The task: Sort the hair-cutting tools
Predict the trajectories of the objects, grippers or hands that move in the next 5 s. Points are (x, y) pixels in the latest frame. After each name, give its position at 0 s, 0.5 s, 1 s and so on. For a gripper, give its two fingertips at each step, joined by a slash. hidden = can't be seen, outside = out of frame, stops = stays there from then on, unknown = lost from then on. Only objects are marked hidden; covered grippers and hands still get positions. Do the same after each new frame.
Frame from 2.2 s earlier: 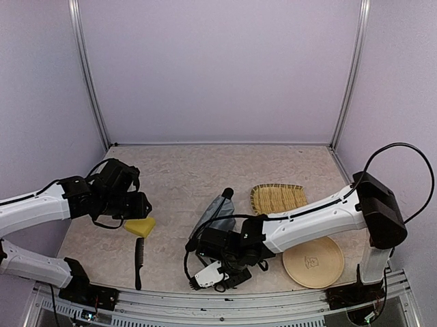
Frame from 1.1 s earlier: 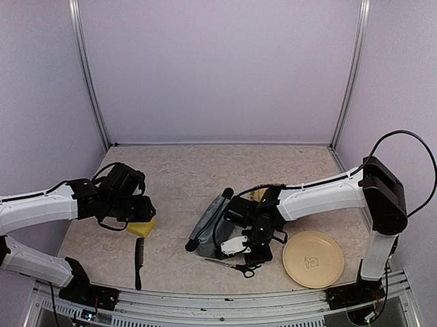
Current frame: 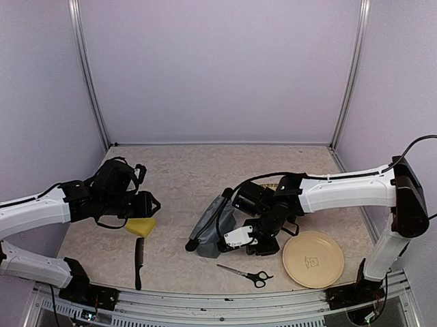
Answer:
black-handled scissors: (247, 275) (247, 275) (247, 275) (250, 274) (250, 273) (248, 272) (241, 257) (233, 242) (231, 237) (230, 237) (219, 217)
robot's left gripper: (151, 206)/(159, 206) (154, 204)/(162, 203) (154, 206)/(162, 205) (155, 207)/(163, 207) (155, 208)/(163, 208) (158, 207)/(166, 207) (197, 219)/(204, 218) (229, 230)/(234, 228) (234, 233)/(239, 231) (236, 235)/(240, 233) (236, 231)/(237, 231)
robot's right gripper: (249, 254)/(249, 253) (266, 273)/(263, 262) (265, 276)/(263, 267) (263, 263)/(262, 255) (261, 262)/(260, 258) (260, 259)/(260, 258) (251, 235)/(251, 234) (244, 220)/(244, 219) (244, 220)/(244, 219) (243, 217)/(243, 217) (241, 217)/(240, 210)

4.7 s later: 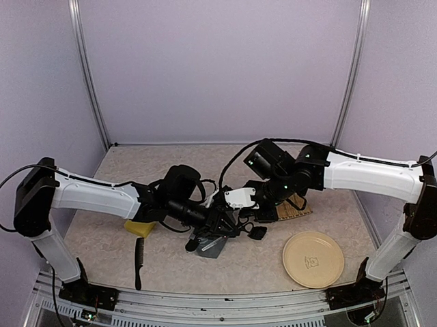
black-handled scissors: (229, 236) (213, 207) (206, 189) (215, 190) (220, 192) (221, 195) (219, 202) hidden hidden hidden hidden
robot's left gripper: (236, 235)/(239, 234) (228, 221)/(229, 221) (206, 196)/(207, 196) (216, 191)/(217, 192) (223, 188)/(225, 189) (226, 197)/(227, 197) (219, 202)/(220, 203) (222, 202)/(223, 203) (218, 210)/(219, 210) (219, 204)/(225, 206) (222, 201)/(223, 201)
robot's right gripper: (241, 216)/(241, 216) (240, 210)/(239, 193) (241, 180)/(245, 170) (230, 190)/(232, 187) (229, 192)/(229, 192) (231, 190)/(231, 190) stops

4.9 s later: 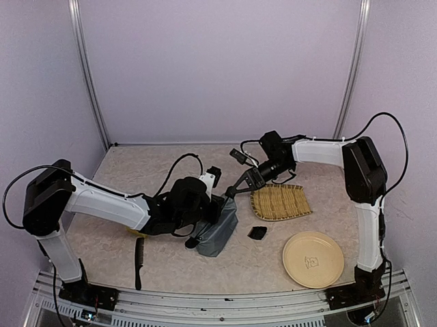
small black clipper guard: (257, 233) (257, 233) (257, 233) (257, 233) (257, 233) hidden hidden (238, 216) (230, 211) (229, 214) (229, 217)
robot's left gripper: (222, 200)/(223, 201) (219, 202)/(227, 206) (204, 199)/(213, 202) (182, 214)/(191, 216) (204, 207)/(213, 209) (200, 202)/(209, 203) (198, 200)/(208, 202) (196, 197)/(204, 200) (209, 209)/(215, 216) (225, 212)/(232, 223) (230, 213)/(234, 223)
robot's right gripper: (233, 191)/(233, 191) (234, 191)/(234, 191) (234, 191)/(234, 191) (236, 191)/(237, 190) (256, 204)/(255, 195) (267, 240)/(261, 227) (261, 233)/(259, 228) (250, 221)/(249, 220) (239, 210)/(238, 209) (239, 217)/(238, 216) (238, 218)/(237, 217)

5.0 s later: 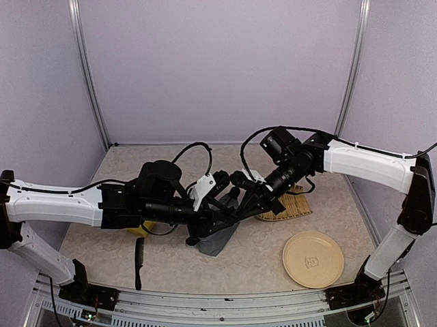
small black clipper guard: (229, 217) (222, 205) (219, 202) hidden hidden hidden hidden hidden hidden hidden hidden
robot's left gripper: (228, 212)/(234, 223) (230, 212)/(232, 216) (220, 205)/(223, 207) (219, 209)/(222, 211) (219, 211)/(222, 213) (224, 219)/(228, 221) (220, 216)/(231, 221) (203, 208)/(215, 211) (195, 234)/(200, 235) (191, 226)/(191, 226) (169, 221)/(180, 222)
robot's right gripper: (238, 218)/(237, 217) (242, 217)/(237, 207) (246, 187)/(247, 181) (240, 191)/(241, 189) (239, 190)/(238, 189) (235, 192)/(235, 192) (235, 192)/(235, 192) (238, 194)/(239, 192) (239, 195)/(239, 195) (244, 193)/(244, 193) (245, 195)/(245, 194)

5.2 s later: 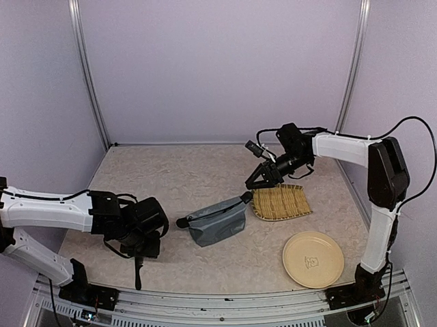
black comb: (139, 262) (139, 262) (153, 260) (174, 256) (185, 254) (185, 254) (185, 255) (189, 253) (190, 254) (194, 258) (198, 263)
robot's left gripper: (147, 251)/(159, 252) (131, 279)/(145, 278) (170, 276)/(181, 276) (165, 222)/(178, 222) (136, 180)/(158, 176) (141, 188)/(161, 185) (143, 189)/(162, 186) (145, 191)/(164, 188) (146, 192)/(165, 189) (148, 197)/(167, 194) (151, 201)/(171, 199)
robot's right gripper: (248, 187)/(248, 184) (249, 187)/(249, 183) (249, 187)/(249, 183) (251, 182)/(250, 175) (206, 261)/(203, 252) (183, 277)/(181, 270) (199, 282)/(198, 277) (224, 266)/(222, 257) (197, 265)/(195, 252) (196, 268)/(196, 253) (205, 275)/(204, 265)

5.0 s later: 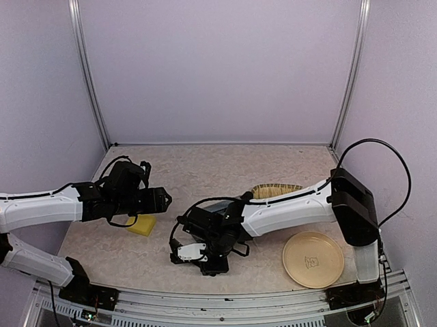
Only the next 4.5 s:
black comb: (199, 263) (213, 267) (227, 258) (229, 260) (229, 260) (230, 260) (240, 265) stops
robot's left gripper: (151, 202)/(171, 199) (153, 204)/(173, 201) (158, 203)/(178, 204) (159, 202)/(179, 203) (160, 203)/(180, 204) (162, 204)/(182, 207) (163, 204)/(183, 207) (163, 206)/(184, 209) stops
robot's right gripper: (207, 275)/(206, 265) (238, 271)/(235, 265) (248, 268)/(244, 257) (252, 268)/(248, 255) (252, 270)/(249, 255) (254, 272)/(252, 263) (266, 260)/(264, 255) (263, 262)/(259, 255) (263, 262)/(260, 255) (260, 257)/(259, 254)

